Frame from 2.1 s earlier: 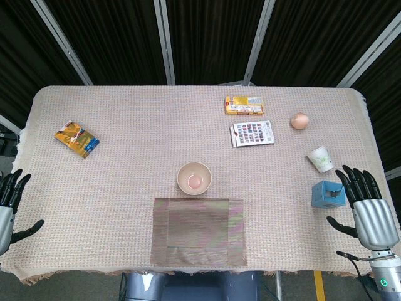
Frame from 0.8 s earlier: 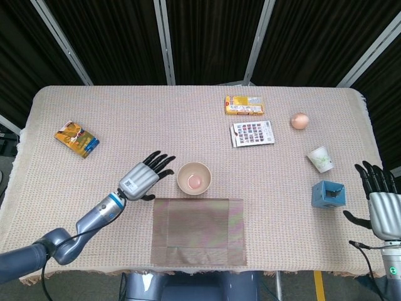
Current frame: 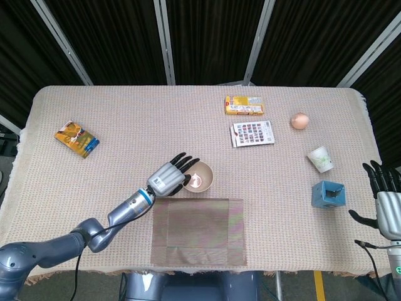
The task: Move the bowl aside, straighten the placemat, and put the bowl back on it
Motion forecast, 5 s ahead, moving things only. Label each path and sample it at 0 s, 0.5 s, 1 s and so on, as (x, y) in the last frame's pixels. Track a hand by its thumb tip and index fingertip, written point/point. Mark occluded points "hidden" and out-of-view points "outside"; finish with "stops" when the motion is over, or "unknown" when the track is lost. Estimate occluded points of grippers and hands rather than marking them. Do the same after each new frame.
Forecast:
beige bowl: (197, 177) (193, 173) (142, 152) (98, 165) (94, 170) stops
left robot hand: (182, 186)/(187, 181) (178, 177)/(182, 174) (127, 161)/(130, 157) (86, 178)/(88, 171) (91, 187)/(99, 152) (128, 239)/(141, 223) (140, 253)/(152, 244) (149, 263)/(161, 256) (151, 262)/(162, 255) (152, 261)/(164, 255) (157, 260)/(168, 254)

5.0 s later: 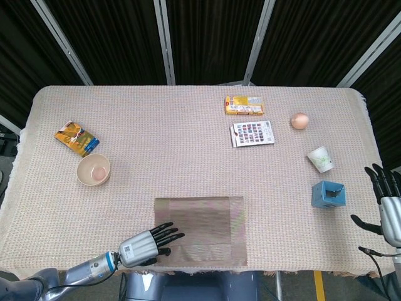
brown woven placemat: (200, 231) (200, 231) (201, 231) (201, 231) (201, 229) (201, 224) (196, 208) (186, 186) (183, 184) stops
left robot hand: (157, 260)/(168, 254) (159, 260)/(168, 254) (160, 259)/(167, 257) (162, 257)/(165, 257) (165, 245)/(168, 243) (173, 197)/(175, 194) (160, 141)/(163, 137) (134, 137)/(132, 120) (121, 149)/(113, 109) (97, 164)/(86, 120) (62, 193)/(48, 147)
right robot hand: (352, 216)/(365, 167) (352, 216)/(365, 167) (352, 216)/(365, 167) (352, 216)/(365, 167) (352, 216)/(365, 167) (352, 216)/(365, 168) (353, 216)/(366, 168) (352, 216)/(364, 169) (341, 221)/(347, 173) (309, 226)/(302, 184) (267, 230)/(245, 197)

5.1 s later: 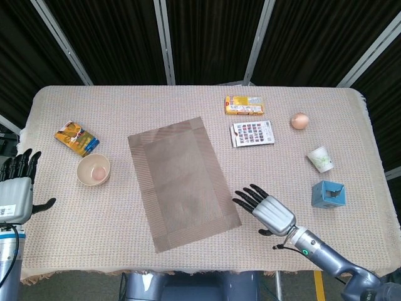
brown woven placemat: (183, 184) (183, 184) (183, 184) (182, 183) (180, 182) (180, 182) (179, 182) (189, 187) (208, 189) (218, 178) (226, 172)
left robot hand: (55, 199)/(41, 152) (56, 202)/(43, 155) (58, 202)/(46, 156) (59, 202)/(47, 156) (60, 203)/(49, 157) (60, 204)/(50, 158) (61, 205)/(51, 158) (62, 206)/(53, 159) (63, 206)/(54, 160) (63, 207)/(54, 160) (65, 208)/(58, 162)
right robot hand: (259, 231)/(233, 200) (242, 229)/(216, 202) (238, 230)/(211, 205) (234, 226)/(210, 200) (230, 222)/(209, 198) (229, 219)/(212, 201) (227, 216)/(218, 207) (241, 215)/(237, 209) (266, 197)/(261, 192) (270, 166)/(266, 161) (283, 153)/(272, 137)

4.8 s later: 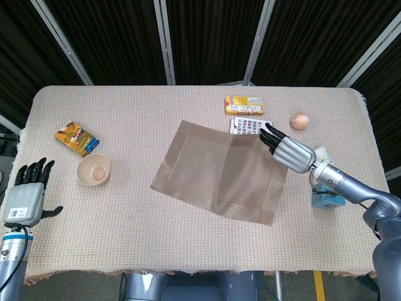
brown woven placemat: (224, 172) (229, 171) (229, 171) (229, 171) (229, 171) (229, 171) (229, 171) (229, 173) (230, 180) (223, 192) (208, 203)
left robot hand: (63, 208)/(54, 161) (69, 209)/(65, 163) (104, 205)/(114, 164) (137, 198)/(152, 170) (155, 192)/(169, 173) (164, 189)/(175, 177) (168, 188)/(178, 179) (173, 189)/(177, 185) (178, 201)/(182, 199) (174, 222)/(178, 220) (156, 234)/(160, 232)
right robot hand: (273, 154)/(270, 149) (297, 150)/(275, 119) (317, 180)/(316, 138) (324, 203)/(336, 157) (325, 209)/(341, 163) (327, 207)/(343, 162) (328, 207)/(344, 161) (329, 206)/(346, 161) (328, 207)/(346, 161) (327, 209)/(345, 162) (327, 210)/(346, 163)

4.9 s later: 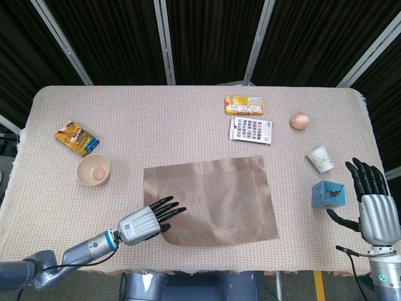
beige bowl: (94, 170) (94, 170) (94, 170) (94, 170) (94, 170) (94, 169) (93, 166) (114, 166) (166, 186) (188, 202) (187, 206)
brown woven placemat: (211, 202) (197, 209) (190, 211) stops
left robot hand: (160, 233)/(164, 231) (142, 238)/(145, 236) (128, 245)/(138, 236) (108, 234)/(130, 204) (82, 203)/(93, 173) (77, 191)/(83, 169) (82, 182)/(85, 175) (102, 182)/(105, 178) (150, 198)/(153, 195) (171, 211)/(174, 209) (168, 213)/(173, 204)
right robot hand: (327, 210)/(346, 162) (326, 212)/(345, 164) (325, 213)/(345, 164) (323, 214)/(342, 166) (321, 215)/(338, 167) (320, 215)/(336, 167) (320, 214)/(335, 166) (322, 213)/(339, 165) (326, 212)/(345, 164) (328, 211)/(348, 163) (329, 211)/(349, 163)

